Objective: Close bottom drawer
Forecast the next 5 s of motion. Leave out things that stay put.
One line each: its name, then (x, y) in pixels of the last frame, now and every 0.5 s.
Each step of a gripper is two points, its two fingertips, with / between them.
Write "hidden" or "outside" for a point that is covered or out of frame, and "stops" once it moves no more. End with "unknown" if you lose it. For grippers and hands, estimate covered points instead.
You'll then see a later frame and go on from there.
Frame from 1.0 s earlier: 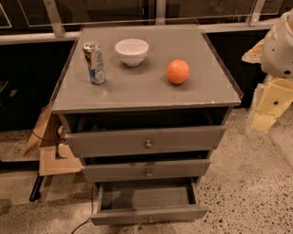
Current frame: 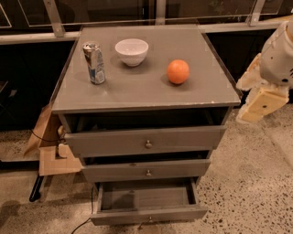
robot gripper with yellow fingers: (239, 121)/(237, 86) (226, 133)/(227, 124) (213, 161)/(213, 155) (206, 181)/(205, 175) (207, 185)/(207, 178) (209, 191)/(209, 182) (211, 198)/(212, 190) (209, 209)/(210, 205) (209, 212)/(210, 207) (206, 217)/(206, 213) (202, 223)/(202, 219)

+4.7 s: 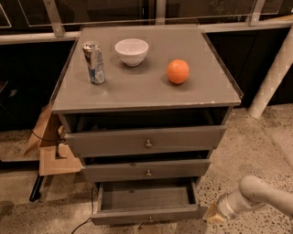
gray wooden drawer with knob: (149, 202) (149, 202) (149, 202) (149, 202) (149, 202) (149, 202) (149, 202) (148, 199) (148, 197) (148, 194) (147, 191)
robot gripper with yellow fingers: (204, 219)/(204, 216) (201, 226)/(201, 221) (198, 227)/(197, 222) (193, 226)/(193, 221) (189, 224)/(188, 220) (188, 224)/(187, 220) (185, 223)/(184, 218) (183, 217)/(182, 213) (180, 212)/(180, 207) (178, 206)/(178, 202) (176, 200)/(176, 196)

